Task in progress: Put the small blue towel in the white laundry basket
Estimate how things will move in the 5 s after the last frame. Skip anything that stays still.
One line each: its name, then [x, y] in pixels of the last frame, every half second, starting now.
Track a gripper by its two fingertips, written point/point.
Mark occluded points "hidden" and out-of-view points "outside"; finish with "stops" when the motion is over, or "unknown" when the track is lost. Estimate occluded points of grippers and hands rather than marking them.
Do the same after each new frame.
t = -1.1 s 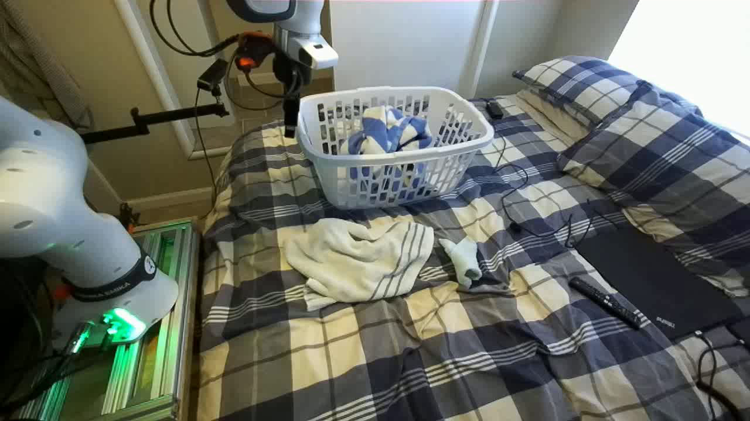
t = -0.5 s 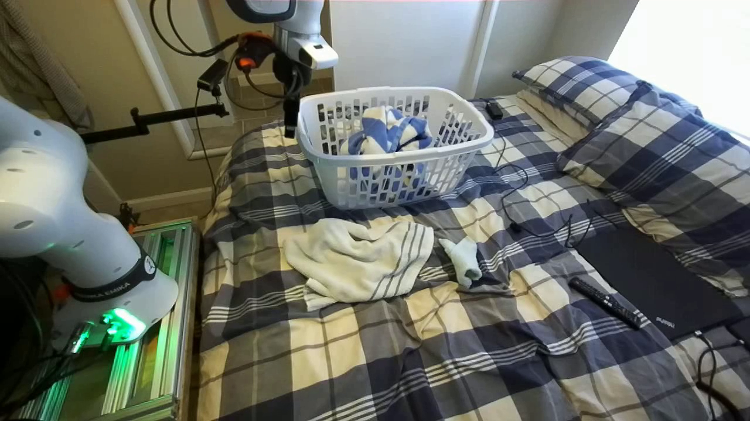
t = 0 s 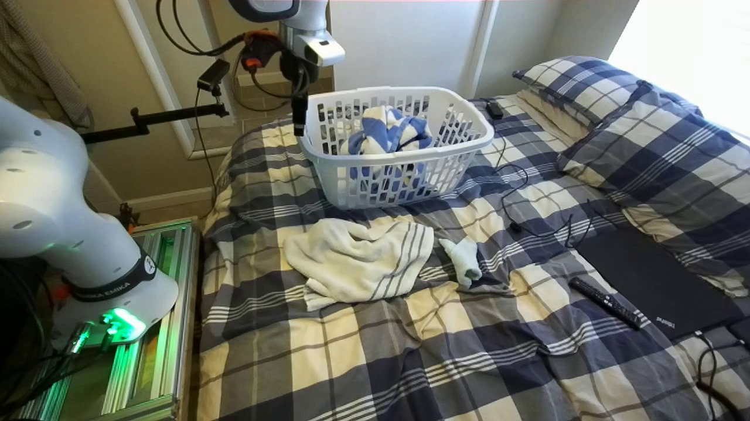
gripper: [300, 135]/[302, 115] [339, 130]/[343, 106] [372, 164]/[374, 138] [404, 185]/[394, 161] [407, 184]/[397, 160] [419, 194]/[406, 170] [451, 214]/[434, 190] [471, 240]/[452, 215] [469, 253]/[451, 228] [470, 264]/[452, 239] [472, 271]/[455, 247]

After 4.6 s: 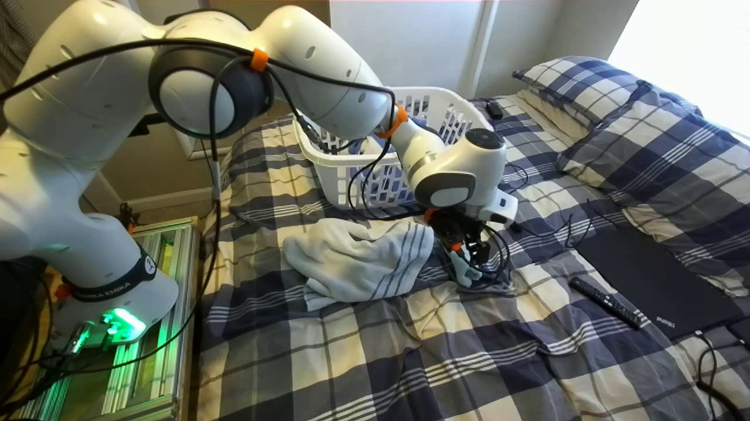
small light blue towel: [463, 261] [463, 261] [464, 263] [466, 269] [469, 264] [476, 239] [475, 185] [464, 139] [446, 123] [415, 142] [387, 160]
gripper: [471, 265]/[454, 240] [471, 272]/[455, 250] [466, 278]/[458, 265] [465, 287]/[453, 266] [455, 283]/[451, 276] [467, 254]/[466, 253] [478, 168]/[477, 167] [476, 110]/[475, 110] [427, 114]/[426, 114] [385, 142]/[379, 141] [387, 148]/[367, 143]

